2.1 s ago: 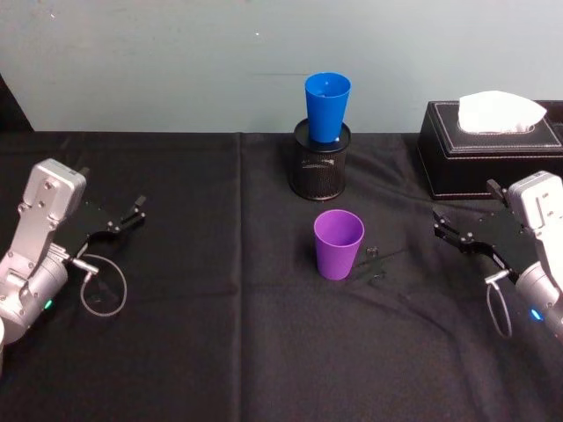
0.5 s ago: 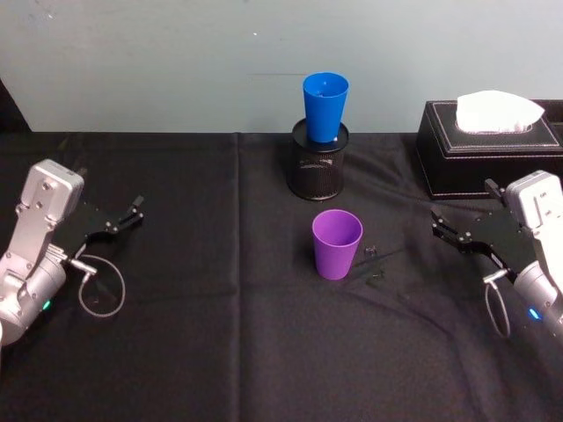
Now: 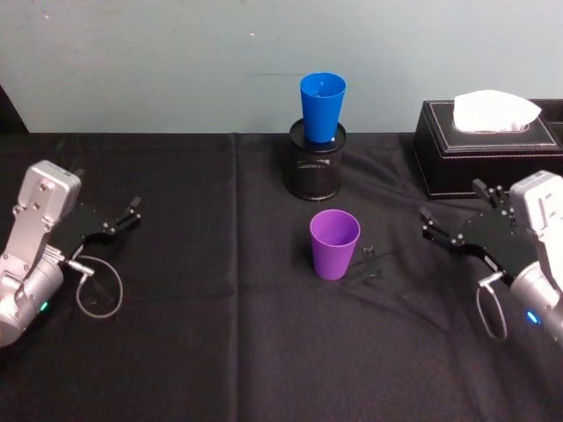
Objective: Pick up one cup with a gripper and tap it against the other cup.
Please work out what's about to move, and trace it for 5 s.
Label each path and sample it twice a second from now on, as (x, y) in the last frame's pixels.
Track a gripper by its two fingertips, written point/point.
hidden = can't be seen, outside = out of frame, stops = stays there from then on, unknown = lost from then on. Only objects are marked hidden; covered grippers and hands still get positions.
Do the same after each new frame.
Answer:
purple plastic cup: (337, 244) (337, 244) (335, 243) (332, 242) (331, 241) (332, 241) (333, 241) (335, 241) (334, 240) (337, 212) (341, 177)
robot's right gripper: (420, 227)/(469, 199) (379, 281)/(421, 248) (346, 283)/(385, 250) (322, 276)/(359, 244) (310, 270)/(348, 237) (306, 263)/(345, 231) (302, 257)/(341, 226) (304, 255)/(338, 228) (306, 253)/(335, 229) (304, 219)/(332, 195) (309, 174)/(339, 149)

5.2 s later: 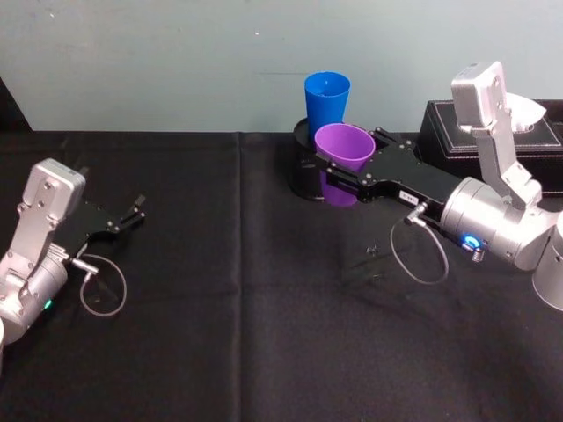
purple plastic cup: (343, 163) (343, 163) (342, 164) (342, 164) (341, 164) (339, 164) (339, 164) (338, 164) (335, 161) (327, 149) (327, 136)
robot's right gripper: (311, 173)/(341, 148) (311, 174)/(341, 148) (311, 174)/(341, 149) (311, 174)/(341, 149) (311, 174)/(341, 149) (311, 174)/(341, 149) (311, 174)/(341, 149) (311, 174)/(341, 149) (305, 170)/(335, 146) (301, 153)/(331, 137) (297, 140)/(328, 125)

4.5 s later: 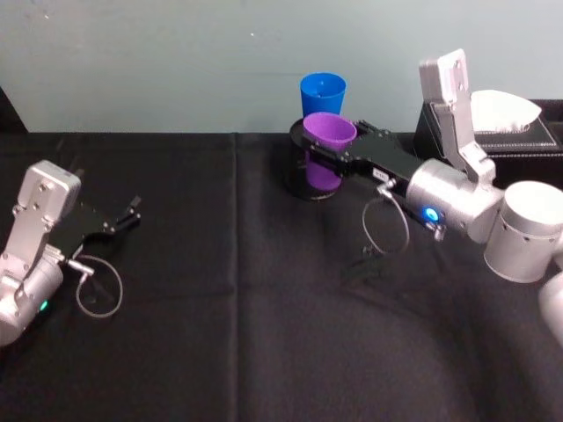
purple plastic cup: (327, 149) (327, 136) (327, 124) (328, 116) (327, 114) (325, 113) stops
robot's right gripper: (301, 153)/(331, 137) (297, 140)/(328, 125) (298, 127)/(328, 113) (298, 117)/(328, 104) stops

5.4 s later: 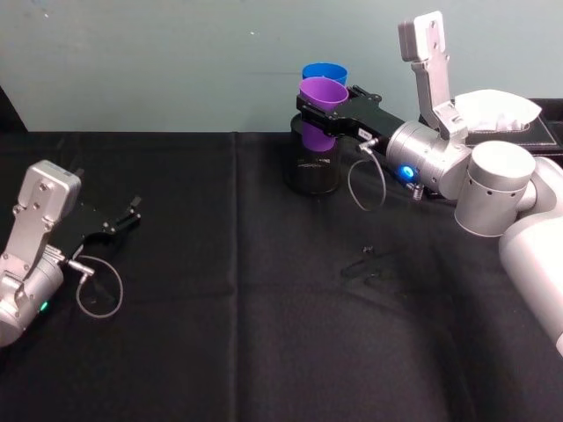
purple plastic cup: (322, 113) (322, 113) (322, 113) (320, 118) (322, 152) (329, 199) (336, 230) (337, 243) (334, 248) stops
robot's right gripper: (296, 116)/(326, 103) (296, 116)/(326, 103) (296, 116)/(327, 103) (293, 119)/(323, 105) (291, 157)/(321, 139) (301, 217)/(330, 194) (307, 243)/(336, 219) (307, 255)/(336, 232) (305, 259)/(334, 237) (304, 262)/(336, 236) (301, 265)/(340, 234)

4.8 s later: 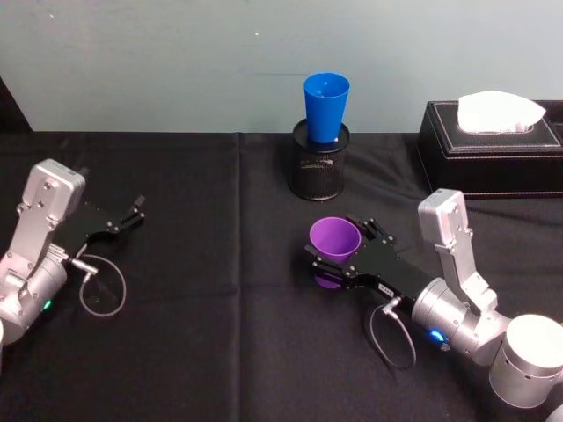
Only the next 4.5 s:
robot's right gripper: (301, 265)/(340, 234) (298, 251)/(339, 219) (357, 183)/(409, 168) (395, 197)/(449, 190) (386, 201)/(440, 192) stops

